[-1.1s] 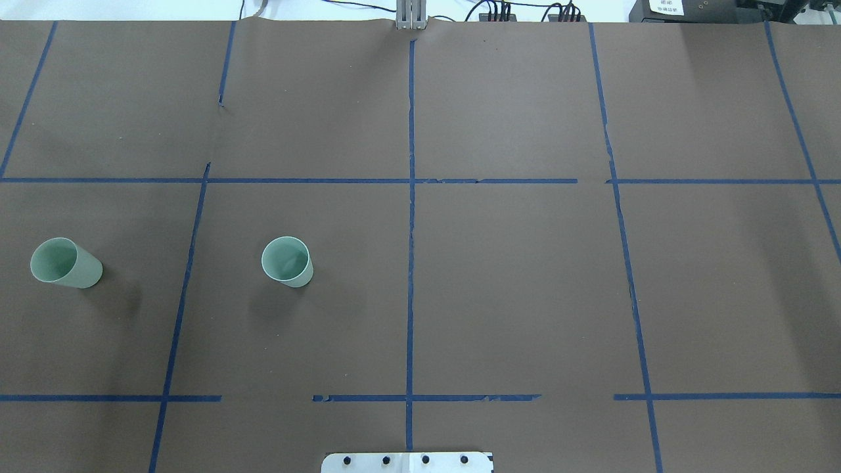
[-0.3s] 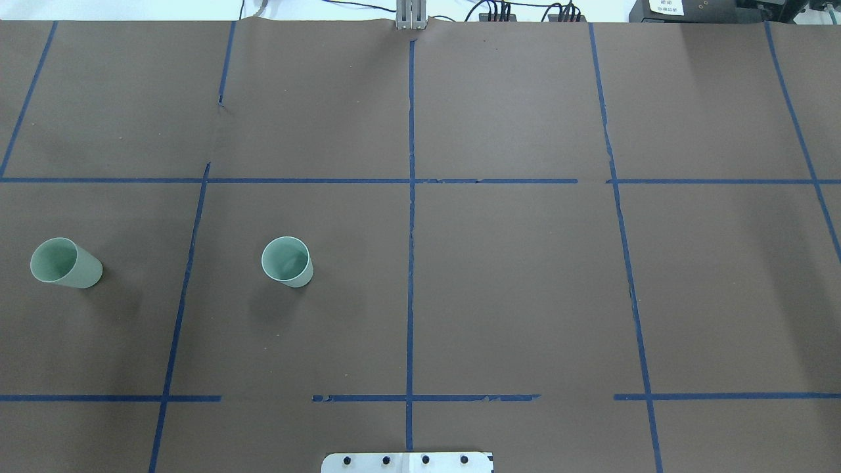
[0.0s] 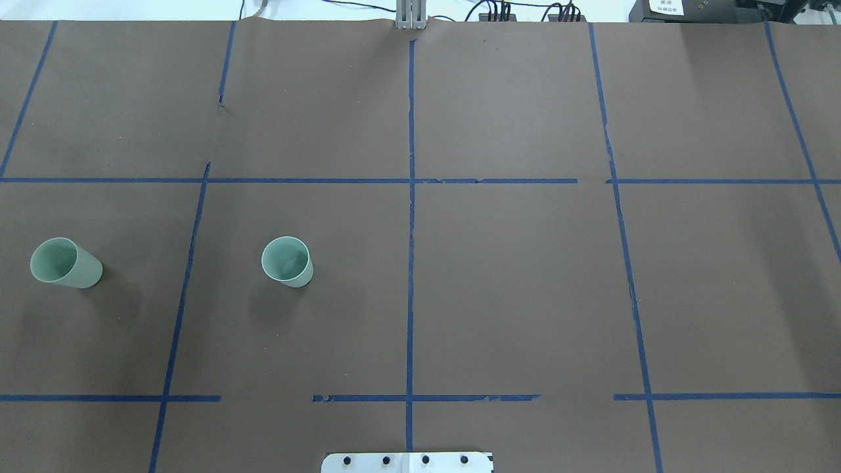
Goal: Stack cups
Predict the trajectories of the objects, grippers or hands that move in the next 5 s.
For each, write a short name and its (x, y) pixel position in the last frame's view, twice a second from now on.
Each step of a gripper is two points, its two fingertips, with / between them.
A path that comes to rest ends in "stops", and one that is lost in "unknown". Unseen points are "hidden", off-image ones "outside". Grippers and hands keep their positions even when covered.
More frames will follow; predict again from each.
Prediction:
mint green cup: (66, 263) (66, 263) (66, 263) (66, 263) (67, 263) (72, 256) (87, 236) (154, 221) (253, 217) (273, 232) (277, 241)
robot's left gripper: outside outside/(5, 200) outside/(38, 227) (5, 244)/(53, 245) (26, 259)/(60, 258) (50, 257)/(52, 257) (59, 239)/(61, 239) (125, 213)/(127, 212) (231, 226)/(232, 226) (249, 240)/(250, 239) (253, 251)/(254, 250)

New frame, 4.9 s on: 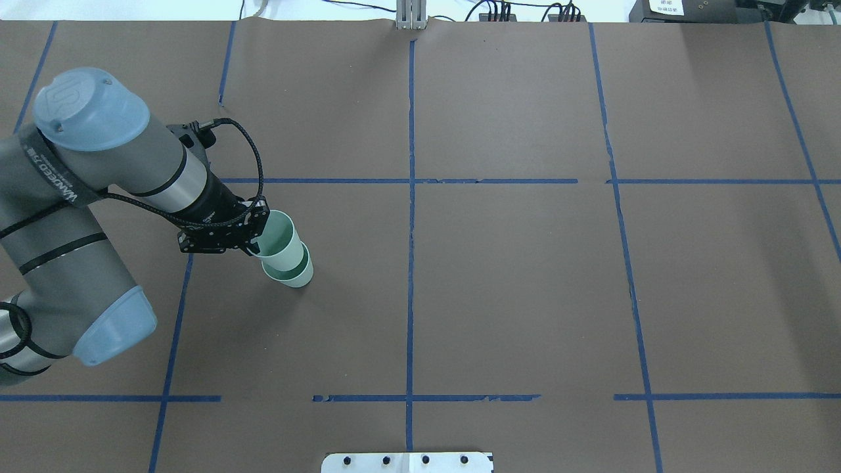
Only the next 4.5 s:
mint green cup: (276, 239) (281, 251) (284, 257) stops
robot's left gripper: (252, 248)/(253, 247) (252, 255)/(258, 253) (229, 253)/(267, 237) (136, 241)/(191, 234) outside outside outside stops

